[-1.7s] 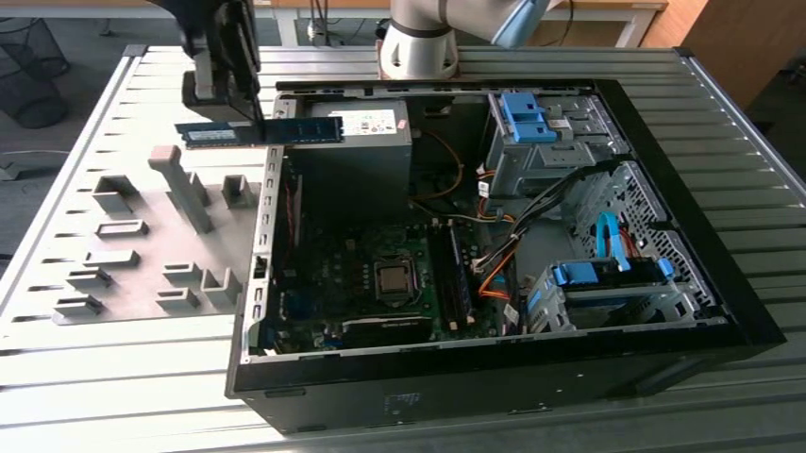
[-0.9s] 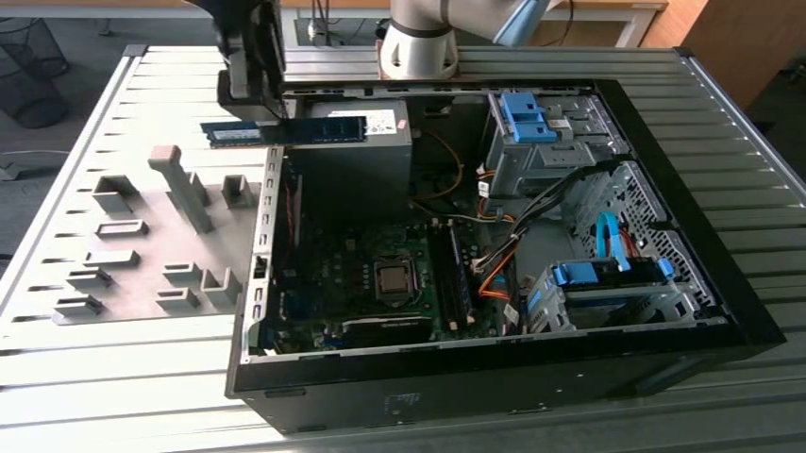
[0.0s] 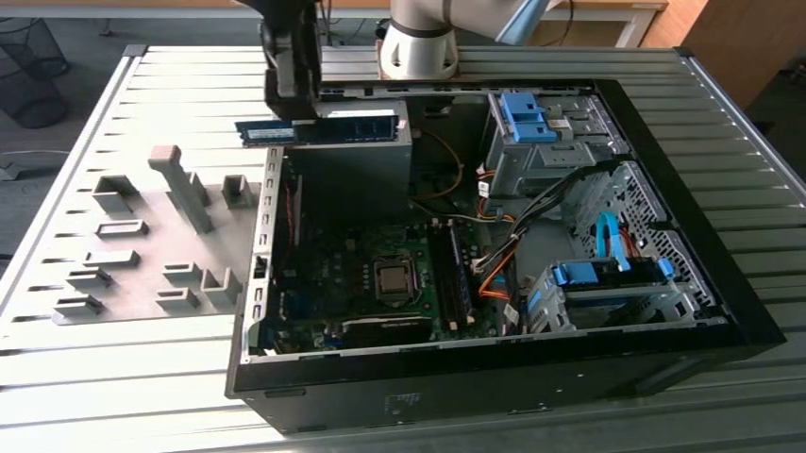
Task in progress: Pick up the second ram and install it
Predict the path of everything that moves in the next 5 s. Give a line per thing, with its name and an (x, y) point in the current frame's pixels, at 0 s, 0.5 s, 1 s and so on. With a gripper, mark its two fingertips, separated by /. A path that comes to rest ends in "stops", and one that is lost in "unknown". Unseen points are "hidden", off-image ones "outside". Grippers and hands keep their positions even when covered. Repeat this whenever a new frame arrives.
blue RAM stick: (317, 130) (339, 130) (360, 130) (381, 129) (403, 128) (426, 128) (440, 128) (448, 127) stops
gripper: (310, 144)/(310, 147) (327, 143)/(327, 147) (347, 143)/(347, 146) (370, 142)/(370, 146) (392, 142)/(392, 145) (413, 142)/(414, 145) (434, 141)/(435, 145) stops

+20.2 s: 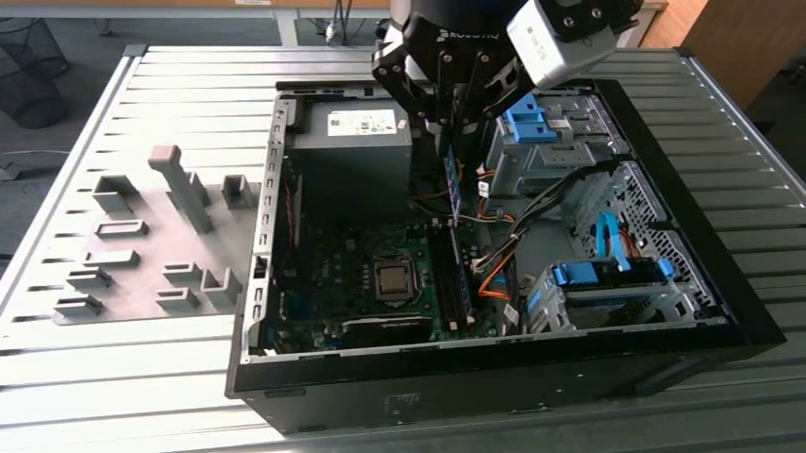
blue RAM stick: (447, 154) (449, 154) (451, 159) (452, 167) (453, 174) (452, 181) (450, 187) (448, 193) (448, 199) (448, 206) (447, 213)
gripper: (448, 161)/(444, 161) (449, 161)/(444, 161) (452, 163)/(448, 163) (453, 170)/(448, 170) (451, 176)/(447, 176) (448, 188)/(444, 188) (448, 188)/(444, 189) (446, 193)/(442, 194) (445, 199)/(441, 199) (444, 205)/(440, 205) (443, 210)/(439, 210)

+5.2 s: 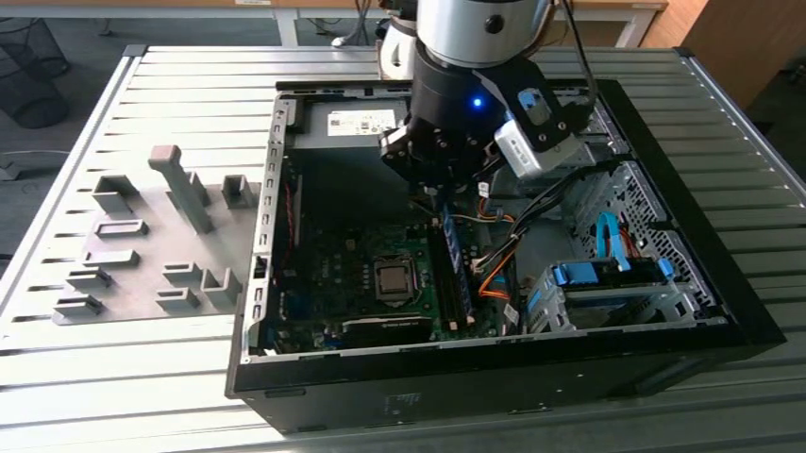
blue RAM stick: (447, 215) (447, 218) (447, 219) (447, 219) (447, 221) (447, 224) (447, 229) (447, 235) (446, 240) (446, 245) (446, 248)
gripper: (442, 212)/(438, 212) (442, 214)/(438, 214) (441, 215)/(437, 216) (441, 216)/(437, 216) (441, 216)/(437, 216) (441, 217)/(437, 218) (441, 222)/(438, 222) (442, 227)/(438, 227) (442, 231)/(438, 231) (442, 236)/(439, 236) (442, 240)/(438, 240)

